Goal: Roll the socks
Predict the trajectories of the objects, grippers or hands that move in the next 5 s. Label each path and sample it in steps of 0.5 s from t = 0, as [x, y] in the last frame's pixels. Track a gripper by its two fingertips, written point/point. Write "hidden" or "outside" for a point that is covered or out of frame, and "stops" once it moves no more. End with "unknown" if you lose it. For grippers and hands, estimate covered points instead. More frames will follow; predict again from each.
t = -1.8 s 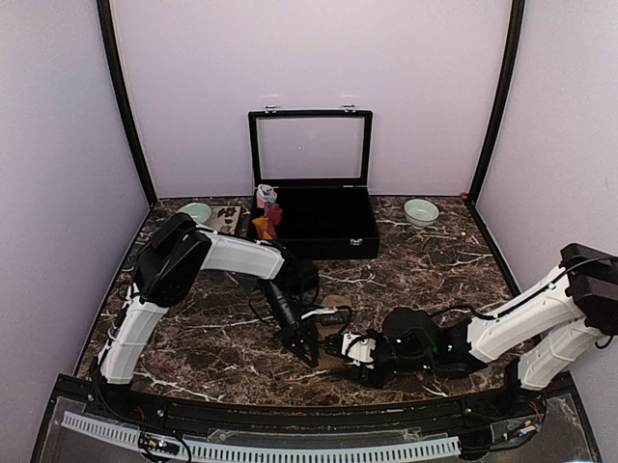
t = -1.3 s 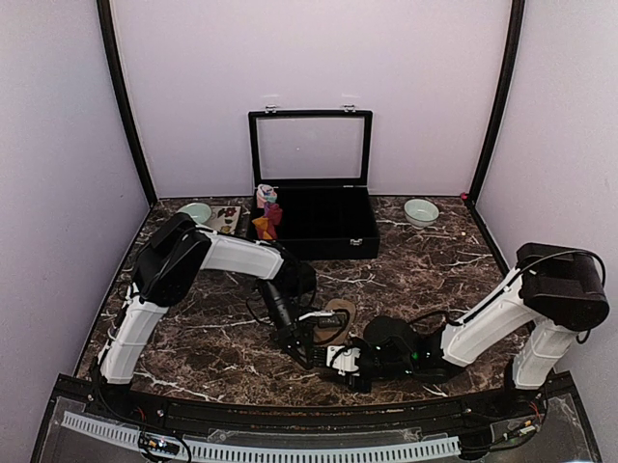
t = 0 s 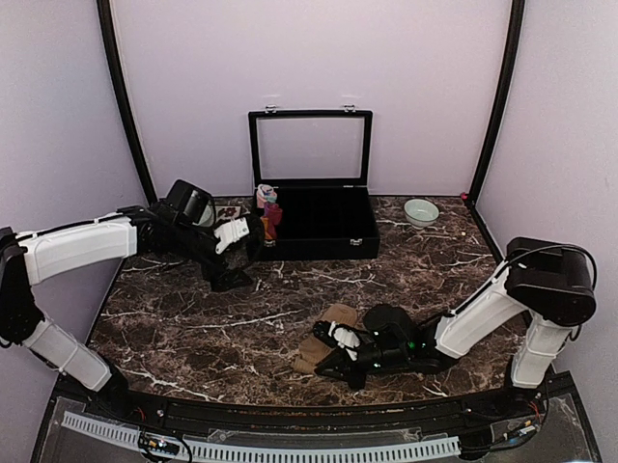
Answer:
tan ribbed sock: [325, 339] [325, 340] [325, 341] [325, 341] [326, 341] [329, 339] [334, 331] [338, 328] [345, 336] [336, 347] [332, 349]
robot's left gripper: [242, 247]/[252, 283] [287, 348]/[270, 381] [302, 365]/[289, 387] [305, 364]/[297, 378] [307, 361]/[302, 372] [308, 362]/[307, 364] [309, 359]/[308, 361] [312, 360]/[311, 362] [322, 364]/[321, 366] [309, 374]/[308, 375] [307, 373]/[306, 374]
robot's right gripper: [319, 372]/[319, 371] [317, 371]/[318, 370] [317, 372]/[318, 371] [317, 371]/[318, 371] [318, 371]/[318, 370] [322, 369]/[330, 365] [341, 353]/[369, 343] [403, 316]/[431, 314] [378, 342]/[404, 316] [374, 329]/[384, 322] [351, 329]/[352, 328]

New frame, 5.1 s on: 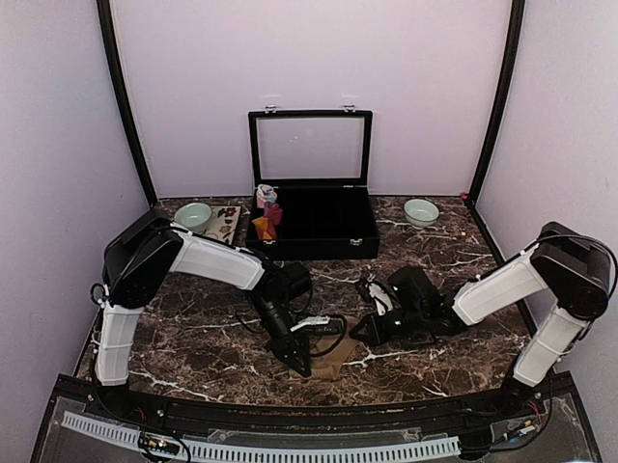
tan ribbed sock: [331, 349] [327, 345] [324, 342] [324, 341] [324, 341] [324, 341] [323, 339] [321, 336] [312, 333] [297, 331] [259, 299]
robot's left gripper: [307, 373]/[306, 374] [306, 372]/[306, 373] [305, 365]/[305, 366] [306, 365]/[306, 366] [306, 365]/[306, 365] [306, 365]/[306, 365] [305, 365]/[305, 365] [302, 359]/[301, 363] [249, 284]/[251, 306] [243, 241]/[243, 286] [248, 259]/[244, 302]
robot's right gripper: [352, 334]/[352, 334] [331, 310]/[332, 310] [351, 303]/[363, 299] [355, 303]/[385, 278] [344, 375]/[358, 335] [316, 375]/[319, 348] [309, 375]/[311, 355] [309, 367]/[310, 362] [303, 357]/[305, 354] [275, 321]/[277, 320] [246, 271]/[248, 272]

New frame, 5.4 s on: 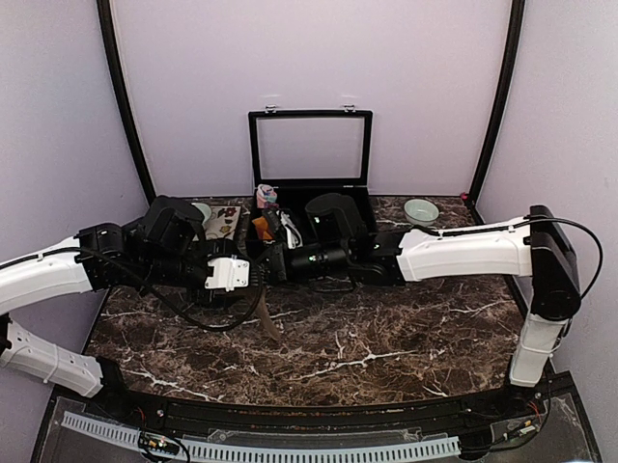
tan ribbed sock: [259, 300] [259, 290] [267, 301] [273, 306] [274, 301] [267, 308] [262, 310] [255, 307] [255, 306] [254, 292] [252, 281]
robot's left gripper: [244, 258]/[242, 295] [243, 267]/[242, 274] [249, 285]/[248, 290] [262, 287]/[261, 290] [262, 281]/[262, 284] [255, 293]/[254, 296] [251, 293]/[249, 296] [242, 293]/[239, 295] [247, 279]/[233, 292] [238, 228]/[232, 266] [246, 247]/[244, 288]
robot's right gripper: [244, 275]/[247, 276] [242, 274]/[245, 275] [243, 277]/[269, 272] [289, 252]/[322, 240] [272, 229]/[308, 227] [253, 255]/[280, 229] [257, 277]/[268, 263] [250, 276]/[257, 262] [244, 272]/[245, 270] [257, 259]/[259, 258] [242, 252]/[244, 252]

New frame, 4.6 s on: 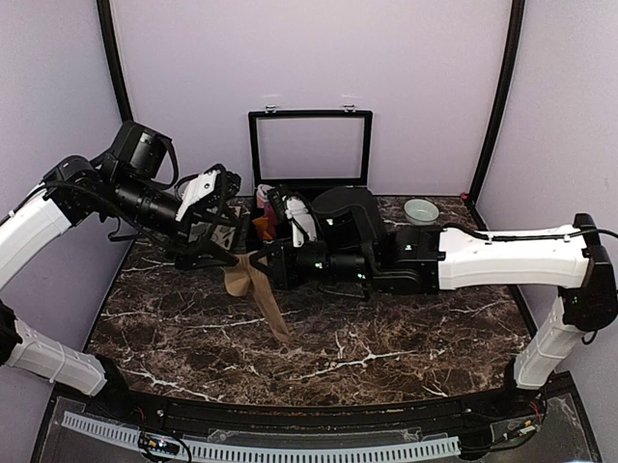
tan ribbed sock: [254, 287] [251, 279] [248, 271] [245, 263] [254, 294] [247, 309] [247, 318] [248, 312] [247, 292] [244, 289] [242, 290]
robot's left gripper: [240, 223]/[236, 262] [244, 249]/[244, 287] [240, 250]/[241, 261] [239, 247]/[239, 253] [249, 284]/[248, 289] [250, 305]/[248, 308] [244, 315]/[241, 318] [246, 291]/[238, 308] [244, 271]/[242, 284] [247, 241]/[242, 294] [244, 245]/[240, 283]
robot's right gripper: [253, 259]/[255, 259] [240, 251]/[242, 251] [244, 251]/[246, 251] [242, 255]/[253, 259] [242, 267]/[265, 257] [243, 294]/[263, 272] [249, 298]/[259, 284] [249, 294]/[251, 292] [245, 277]/[247, 276] [247, 275]/[249, 275] [241, 276]/[243, 277]

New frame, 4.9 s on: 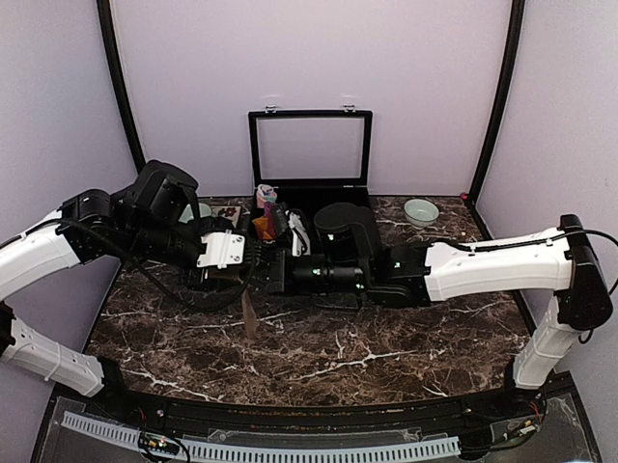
robot's left gripper: [244, 243]/[240, 282] [240, 248]/[238, 280] [239, 257]/[239, 262] [243, 281]/[242, 285] [241, 286]/[241, 290] [243, 296]/[242, 298] [239, 297]/[238, 299] [238, 301]/[236, 303] [243, 295]/[241, 297] stops
robot's right gripper: [242, 275]/[244, 276] [236, 275]/[238, 275] [231, 268]/[247, 275] [254, 286]/[292, 274] [261, 279]/[294, 265] [231, 285]/[263, 267] [256, 285]/[277, 273] [243, 292]/[263, 275] [257, 268]/[277, 243] [236, 278]/[258, 258] [240, 274]/[249, 265]

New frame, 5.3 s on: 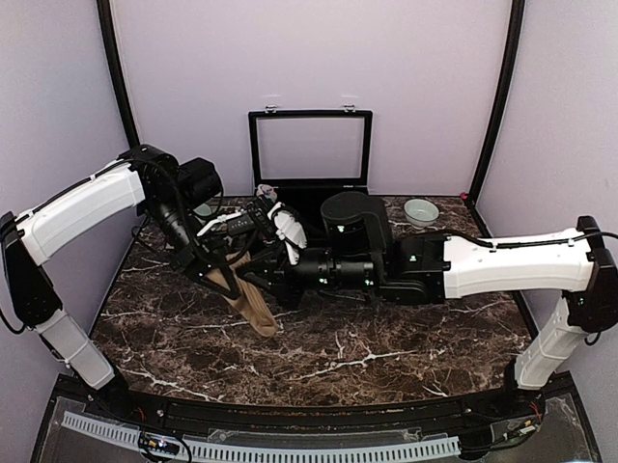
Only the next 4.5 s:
tan ribbed sock: [246, 295] [246, 294] [246, 293] [247, 292] [248, 293] [249, 293] [249, 278] [246, 264] [242, 260] [236, 256]
robot's left gripper: [240, 294]/[238, 296] [238, 294]/[235, 296] [239, 294]/[236, 297] [239, 295]/[236, 297] [239, 295]/[236, 297] [241, 294]/[236, 298] [251, 248]/[237, 278] [241, 228]/[239, 251] [238, 231]/[238, 245] [230, 218]/[231, 242]
robot's right gripper: [239, 270]/[242, 267] [232, 273]/[246, 251] [229, 269]/[236, 255] [230, 268]/[239, 249] [231, 265]/[238, 250] [235, 257]/[235, 255] [237, 240]/[238, 239] [237, 226]/[239, 226] [234, 232]/[236, 232] [234, 232]/[235, 232]

